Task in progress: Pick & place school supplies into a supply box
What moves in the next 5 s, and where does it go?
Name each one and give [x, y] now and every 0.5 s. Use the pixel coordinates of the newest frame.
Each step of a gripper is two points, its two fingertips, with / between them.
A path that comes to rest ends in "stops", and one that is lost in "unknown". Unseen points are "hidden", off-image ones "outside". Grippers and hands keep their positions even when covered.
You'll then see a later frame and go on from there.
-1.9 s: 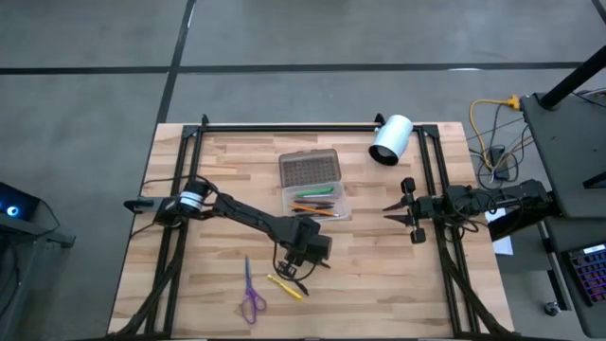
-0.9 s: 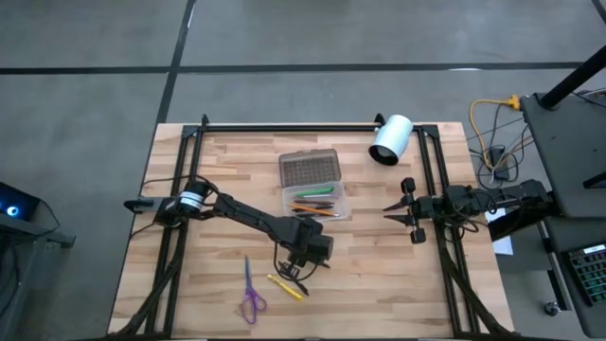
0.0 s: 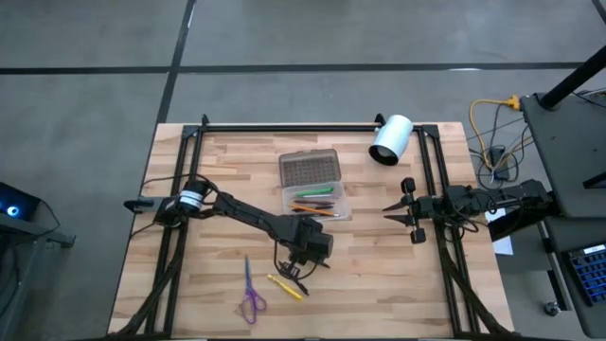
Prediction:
black pen: [311, 258] [311, 258] [313, 258] [317, 254] [322, 247] [323, 231] [319, 211] [317, 204] [314, 201] stops
robot's left gripper: [307, 254]/[306, 257] [307, 255]/[306, 256] [309, 255]/[309, 256] [313, 254]/[313, 255] [319, 245]/[318, 245] [320, 229]/[320, 230] [315, 206]/[315, 206] [311, 197]/[311, 197] [307, 195]/[307, 196] [307, 194]/[308, 197] [310, 201]/[310, 204]

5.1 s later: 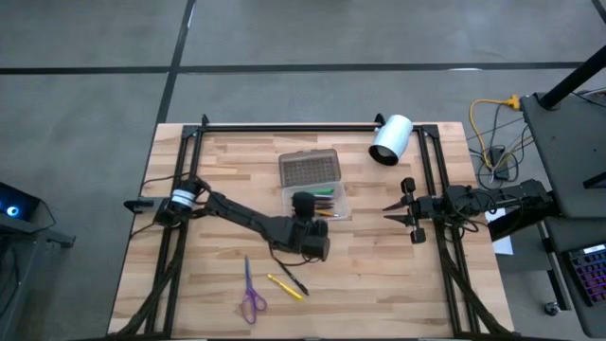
robot's left gripper: [312, 205]/[311, 208] [313, 233]/[311, 237] [309, 259]/[307, 262] [296, 272]/[293, 276] [293, 277]/[289, 280] [292, 274]/[289, 277] [292, 271]/[289, 274] stops

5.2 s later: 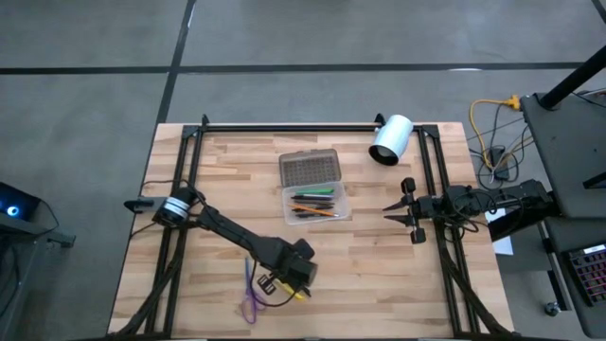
black pen: [295, 280] [309, 265] [316, 251] [317, 237] [317, 214] [314, 200] stops
robot's left gripper: [293, 271]/[292, 271] [305, 259]/[304, 259] [311, 247]/[311, 248] [314, 232]/[313, 233] [313, 212]/[313, 213] [308, 199]/[308, 200] [308, 198]/[308, 199] [307, 197]/[307, 200] [308, 205]/[308, 208] [306, 236]/[306, 238] [298, 262]/[295, 269]

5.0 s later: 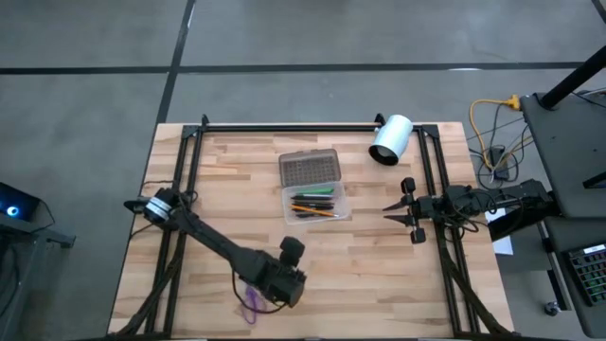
robot's left gripper: [298, 262]/[295, 269] [286, 279]/[281, 288] [281, 279]/[276, 287] [279, 279]/[275, 287] [277, 280]/[272, 289] [275, 279]/[271, 288] [275, 280]/[270, 288] [278, 279]/[274, 287] [280, 276]/[275, 284] [279, 278]/[274, 286] [277, 282]/[277, 283]

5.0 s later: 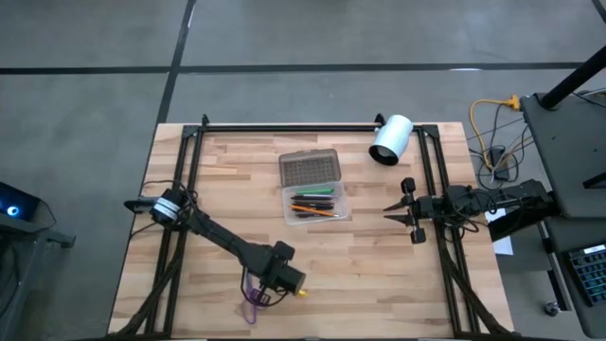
yellow pen: [288, 285] [295, 286] [304, 257] [312, 228] [312, 210] [311, 216] stops
robot's left gripper: [277, 282]/[277, 283] [287, 283]/[287, 283] [298, 263]/[298, 263] [306, 223]/[306, 223] [302, 209]/[302, 209] [302, 204]/[302, 206] [301, 208]/[301, 215] [290, 252]/[290, 260] [276, 282]/[273, 290] [260, 304]/[257, 312] [249, 315]/[245, 323]

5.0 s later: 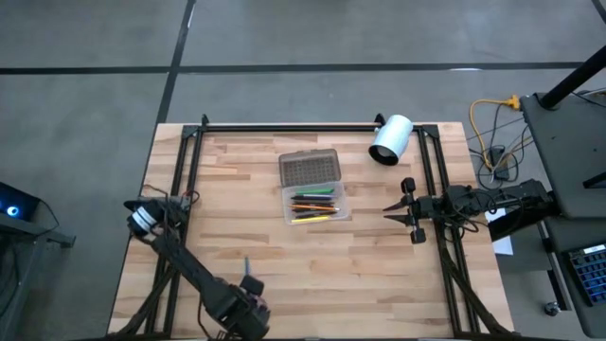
purple scissors: [251, 295] [251, 295] [249, 295] [248, 292] [251, 287] [264, 277] [282, 255] [298, 234] [311, 219] [316, 211] [317, 207]
robot's left gripper: [249, 315]/[245, 323] [250, 316]/[246, 324] [251, 316]/[247, 323] [250, 317]/[250, 318] [258, 310]/[258, 310] [271, 296]/[271, 296] [290, 275]/[290, 275] [306, 250]/[306, 250] [319, 236]/[319, 236] [331, 220]/[331, 220] [334, 209]/[334, 209]

